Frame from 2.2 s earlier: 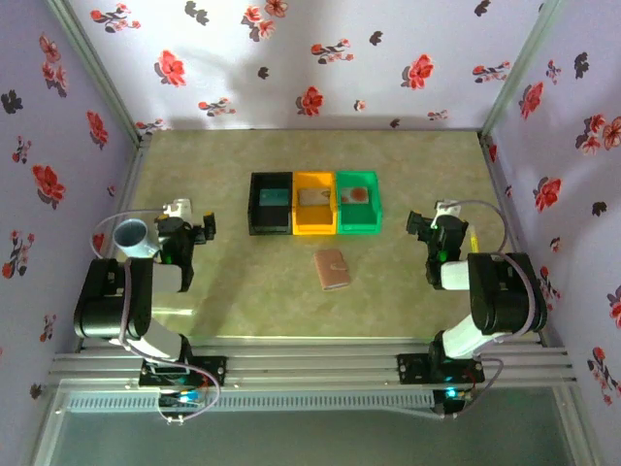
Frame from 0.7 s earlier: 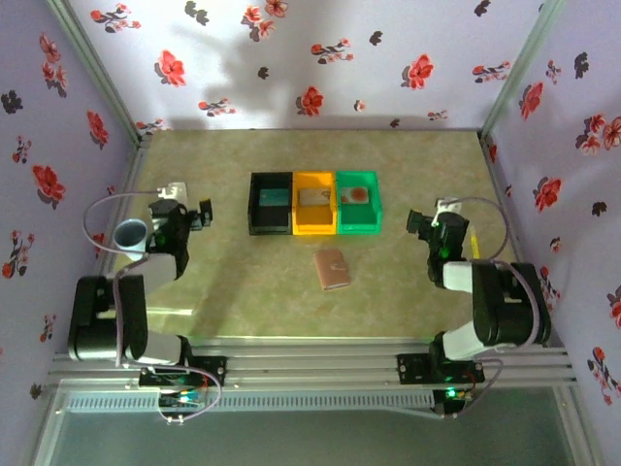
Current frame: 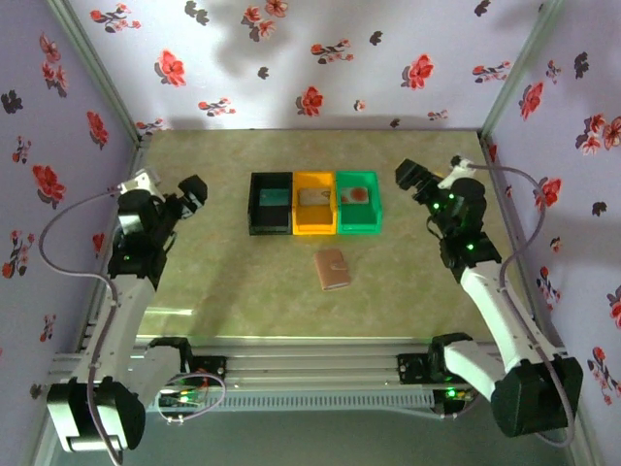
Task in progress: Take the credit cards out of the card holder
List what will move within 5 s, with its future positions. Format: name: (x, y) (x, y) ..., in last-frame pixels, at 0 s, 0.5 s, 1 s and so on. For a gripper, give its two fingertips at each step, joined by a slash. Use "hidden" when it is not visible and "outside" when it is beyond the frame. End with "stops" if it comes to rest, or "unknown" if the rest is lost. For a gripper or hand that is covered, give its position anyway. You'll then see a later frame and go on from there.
robot's left gripper: (169, 195)/(197, 179) (216, 229)/(245, 218) (230, 254)/(261, 245) (235, 265)/(266, 256) (238, 267)/(268, 257) (239, 268)/(269, 258) (241, 271)/(271, 261) (242, 272)/(273, 263) (244, 274)/(275, 264) (245, 274)/(276, 265) (241, 269)/(270, 258)
robot's right gripper: (406, 161)/(433, 175) (358, 221)/(392, 225) (341, 257)/(369, 256) (335, 268)/(356, 265) (329, 266)/(345, 264) (329, 265)/(341, 263) (331, 267)/(340, 265) (333, 266)/(340, 266) (336, 267)/(338, 267) (338, 267)/(339, 267) (328, 262)/(329, 262)

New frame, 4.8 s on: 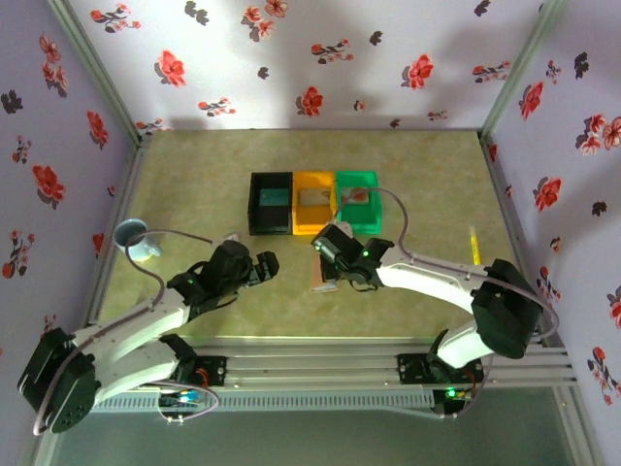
brown leather card holder: (325, 269) (313, 269) (303, 270) (304, 271) (307, 273) (310, 274) stops
robot's left gripper: (242, 271)/(272, 260) (241, 268)/(269, 256) (240, 270)/(269, 258) (239, 274)/(267, 261) (240, 280)/(268, 267) (245, 278)/(270, 265) (250, 271)/(277, 259) (254, 268)/(285, 260) (261, 267)/(292, 260) (268, 264)/(291, 262) (286, 263)/(299, 262)
robot's right gripper: (334, 264)/(334, 264) (321, 262)/(322, 262) (318, 262)/(319, 262) (319, 262)/(320, 262) (336, 267)/(337, 267) (336, 266)/(345, 264) (328, 263)/(340, 262) (321, 261)/(326, 262) (321, 264)/(323, 265) (323, 266)/(324, 266) (327, 271)/(328, 271)

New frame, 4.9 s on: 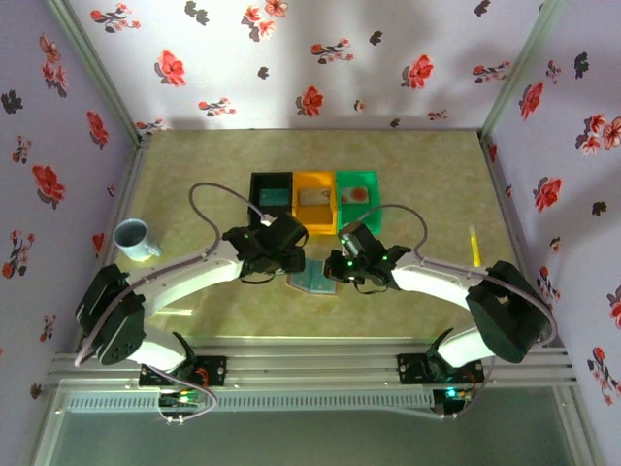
robot's left gripper: (281, 262)/(298, 261) (293, 265)/(302, 264) (288, 278)/(295, 277) stops
robot's right gripper: (327, 270)/(327, 270) (329, 274)/(330, 274) (325, 271)/(328, 271) (310, 266)/(315, 268) (306, 265)/(312, 267) (307, 264)/(313, 266) (308, 266)/(314, 268) stops

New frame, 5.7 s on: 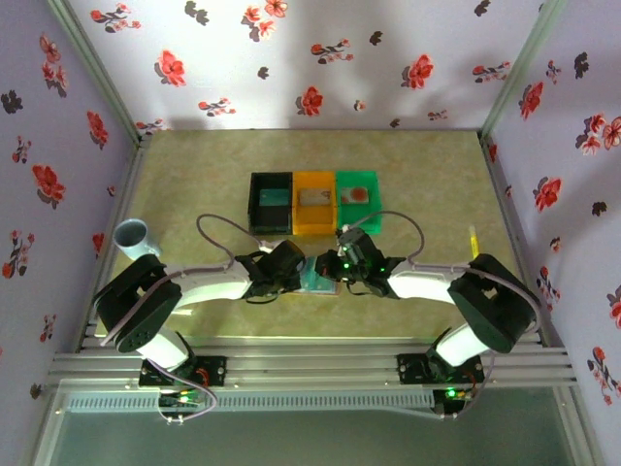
teal VIP credit card: (308, 274) (313, 271) (316, 267) (310, 255) (306, 252) (305, 252) (305, 251) (304, 263) (302, 278) (301, 293) (301, 297)
robot's left gripper: (289, 281)/(293, 280) (285, 283)/(289, 282) (271, 269)/(285, 266) (272, 267)/(287, 264) (291, 260)/(301, 259) (297, 258)/(303, 257) (299, 257)/(301, 257) (296, 269)/(296, 269) (292, 297)/(292, 298) stops
robot's right gripper: (316, 265)/(316, 265) (322, 264)/(322, 264) (326, 259)/(327, 259) (322, 248)/(322, 248) (318, 245)/(318, 245) (317, 244)/(317, 245) (318, 245)/(318, 245) (320, 249)/(331, 252) (315, 262)/(326, 259) (309, 281)/(313, 277) (308, 286)/(311, 283)

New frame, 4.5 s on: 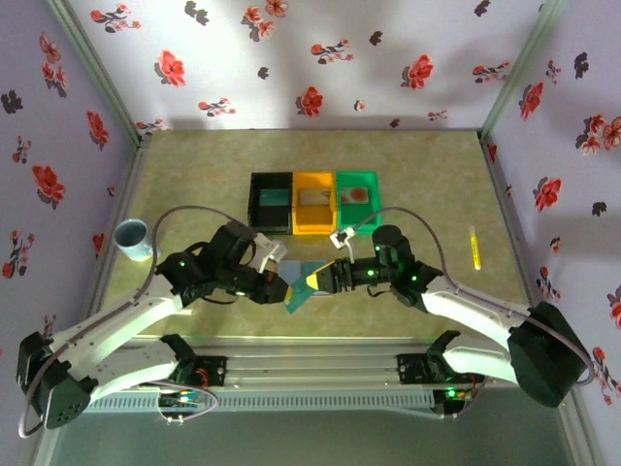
teal VIP credit card: (301, 293) (301, 297) (302, 298) (303, 286) (304, 270) (301, 257) (299, 256) (297, 256) (297, 255) (290, 249) (276, 234)
robot's left gripper: (290, 293)/(291, 293) (291, 296)/(292, 296) (291, 297)/(292, 297) (284, 290)/(293, 293) (272, 281)/(282, 282) (281, 267)/(285, 265) (284, 258)/(286, 257) (285, 258)/(285, 257) (285, 257)/(285, 257) (279, 249)/(279, 249) (258, 235)/(259, 235)
robot's right gripper: (309, 281)/(313, 277) (308, 286)/(311, 283) (308, 286)/(309, 284) (308, 287)/(308, 287) (317, 263)/(317, 263) (318, 246)/(318, 246) (313, 248)/(313, 248) (313, 248)/(313, 248) (311, 248)/(312, 248) (329, 240)/(346, 234) (387, 233)/(425, 228)

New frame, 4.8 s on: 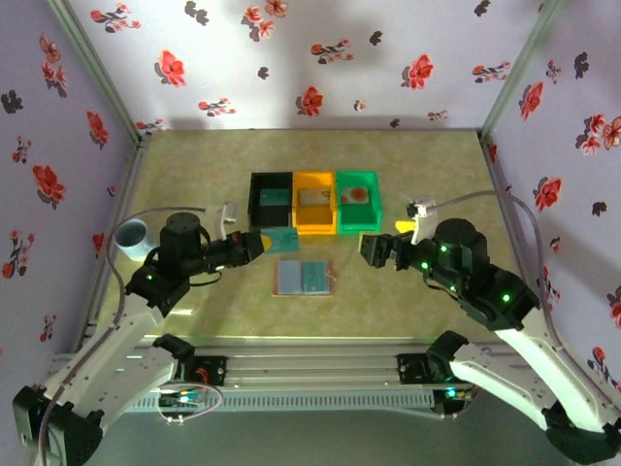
teal VIP credit card: (279, 240) (270, 226) (261, 211) (252, 197) (259, 191) (266, 187) (271, 189) (273, 193) stops
robot's left gripper: (269, 241)/(270, 241) (246, 222)/(247, 222) (241, 210)/(242, 210) (247, 197)/(247, 197) (255, 191)/(255, 190) (261, 183)/(261, 183) (269, 184)/(269, 184) (271, 189)/(271, 188) (270, 188)/(272, 187) (266, 186)/(272, 184) (258, 176)/(266, 173)
robot's right gripper: (363, 234)/(395, 225) (407, 242)/(447, 241) (409, 246)/(449, 246) (409, 245)/(449, 245) (407, 246)/(447, 246) (406, 247)/(446, 246) (404, 247)/(444, 245) stops

